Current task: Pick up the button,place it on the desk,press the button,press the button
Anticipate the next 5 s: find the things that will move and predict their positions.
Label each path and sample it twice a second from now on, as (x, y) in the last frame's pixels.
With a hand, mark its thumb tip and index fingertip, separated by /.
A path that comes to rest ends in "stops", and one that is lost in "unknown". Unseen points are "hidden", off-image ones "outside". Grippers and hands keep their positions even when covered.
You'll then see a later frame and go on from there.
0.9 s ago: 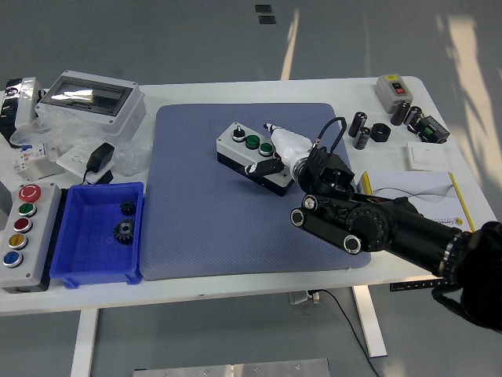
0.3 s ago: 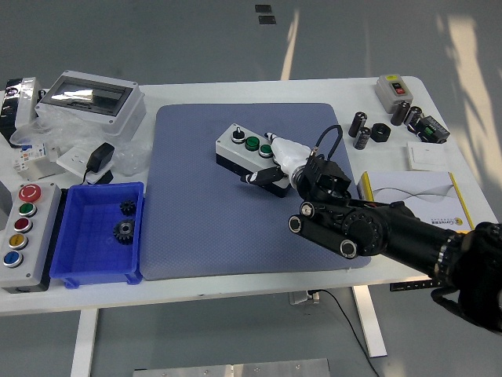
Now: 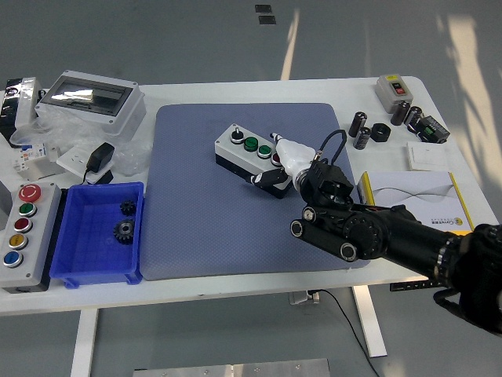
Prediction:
grey control box with four buttons: (254, 161) (252, 166) (226, 175) (238, 200) (248, 209) (253, 208) (255, 207) (253, 202) stops
white and black robot hand: (247, 180)/(271, 135) (246, 179)/(261, 141) (233, 196)/(229, 146) (246, 219)/(239, 172) (255, 227)/(248, 182) (259, 225)/(253, 179) (261, 224)/(254, 167) (262, 213)/(253, 168) (263, 214)/(253, 169) (262, 210)/(253, 164) (271, 202)/(263, 152)

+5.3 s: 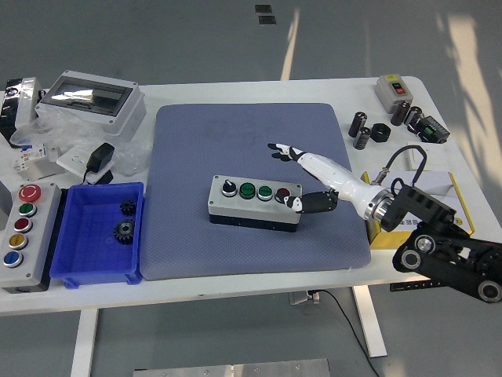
white and black robot hand: (277, 197)/(269, 145) (303, 190)/(293, 140) (289, 200)/(274, 181) (278, 198)/(263, 182) (282, 202)/(268, 188) (285, 195)/(268, 183) (327, 145)/(316, 128) (369, 102)/(371, 80) (378, 94)/(393, 69) (382, 85)/(398, 59) (405, 71)/(424, 45)

